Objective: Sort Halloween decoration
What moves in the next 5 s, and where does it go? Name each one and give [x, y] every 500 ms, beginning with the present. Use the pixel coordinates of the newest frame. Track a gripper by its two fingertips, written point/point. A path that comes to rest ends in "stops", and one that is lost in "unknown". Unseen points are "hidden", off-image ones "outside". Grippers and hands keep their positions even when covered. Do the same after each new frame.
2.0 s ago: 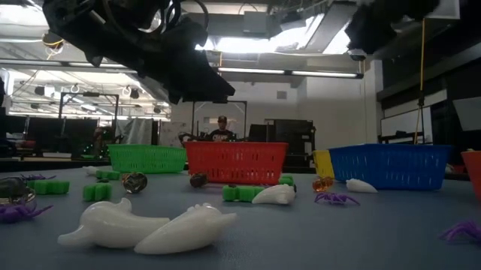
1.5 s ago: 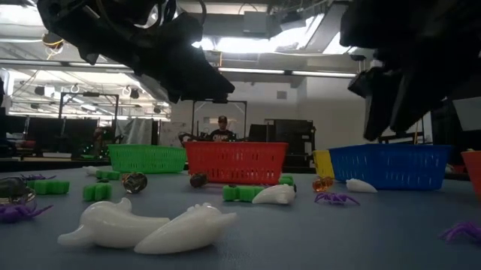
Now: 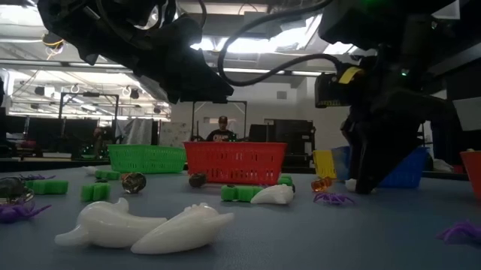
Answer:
white ghost figurine: [361, 186] [361, 186] [357, 186] [346, 187] [342, 187] [345, 187] [351, 187] [353, 187] [346, 167] [343, 133] hidden
translucent orange pumpkin: [322, 184] [322, 184] [322, 184] [322, 184] [322, 184] [318, 184] [312, 184] stops
robot's right gripper: [357, 195]/[350, 191] [355, 195]/[351, 192] [356, 192]/[351, 190] [338, 171]/[333, 170] [338, 171]/[333, 170] [336, 184]/[331, 182] [341, 194]/[336, 190] [342, 194]/[338, 192] [332, 169]/[327, 167] [334, 137]/[328, 134] [342, 121]/[338, 118]

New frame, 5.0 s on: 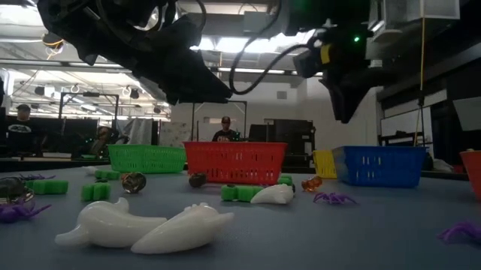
robot's left gripper: [227, 100]/[231, 94] [227, 100]/[231, 93] [227, 100]/[231, 94] [227, 100]/[231, 94] [229, 98]/[231, 90] [193, 106]/[178, 94] [168, 131]/[149, 126] [151, 183]/[128, 184] [144, 191]/[129, 193] [142, 192]/[133, 193] [155, 182]/[148, 183]
robot's right gripper: [342, 121]/[338, 118] [330, 130]/[328, 128] [329, 134]/[328, 132] [329, 134]/[328, 132] [327, 135]/[325, 131] stops

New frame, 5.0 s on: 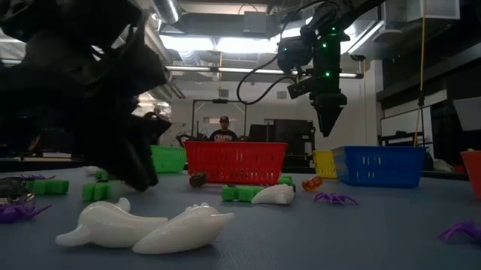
robot's left gripper: [155, 182]/[148, 183] [221, 126]/[219, 123] [241, 114]/[242, 112] [241, 116]/[242, 113] [241, 113]/[245, 108] [253, 86]/[259, 80] [245, 106]/[251, 102] [218, 110]/[223, 108] [214, 121]/[216, 120] [205, 137]/[205, 137] [209, 137]/[206, 137]
robot's right gripper: [324, 135]/[322, 131] [324, 135]/[322, 131] [324, 135]/[322, 131] [323, 135]/[321, 131] [319, 135]/[317, 130] [313, 134]/[313, 129] [313, 134]/[313, 129] [324, 135]/[324, 131] [319, 111]/[319, 112] [316, 98]/[312, 100] [318, 93]/[312, 96]

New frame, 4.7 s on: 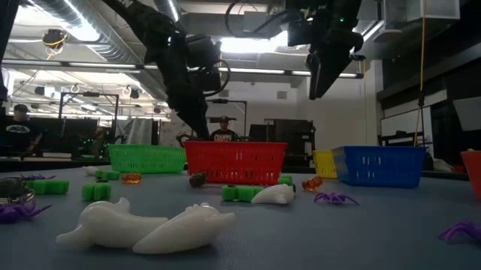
robot's left gripper: [209, 137]/[207, 137] [207, 141]/[204, 141] [200, 165]/[196, 165] [196, 171]/[193, 171] [194, 175]/[192, 175] [194, 175]/[192, 175] [194, 175]/[192, 176] [193, 175]/[192, 176] [196, 159]/[194, 159] [184, 134]/[183, 135] [161, 135]/[160, 137]

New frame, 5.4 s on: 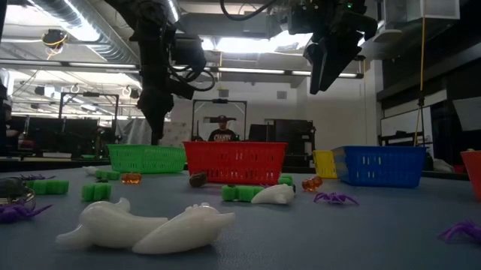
robot's left gripper: [161, 135]/[160, 137] [161, 134]/[160, 137] [162, 134]/[161, 137] [169, 121]/[167, 124] [138, 104]/[138, 102] [110, 114]/[105, 112] [82, 150]/[70, 150] [94, 152]/[84, 153] [92, 156]/[83, 157] [92, 164]/[88, 166] [93, 174]/[90, 176]
robot's right gripper: [320, 89]/[312, 92] [321, 90]/[313, 93] [319, 91]/[311, 92] [318, 91]/[311, 92] [327, 103]/[318, 102] [336, 119]/[327, 117] [325, 117]/[318, 115] stops

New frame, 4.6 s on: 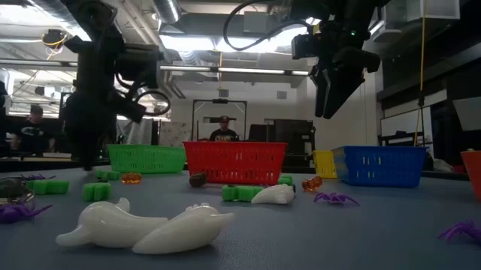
white ghost figurine: [92, 171] hidden hidden hidden hidden hidden hidden [100, 170] [102, 171] [97, 171] [95, 172]
robot's left gripper: [92, 166]/[89, 168] [90, 175]/[87, 178] [88, 177]/[86, 178] [88, 177]/[86, 178] [87, 177]/[86, 178] [87, 177]/[86, 178] [94, 173]/[94, 174] [112, 163]/[112, 163] [110, 163]/[110, 163] [103, 172]/[103, 174] [102, 174]/[102, 175]

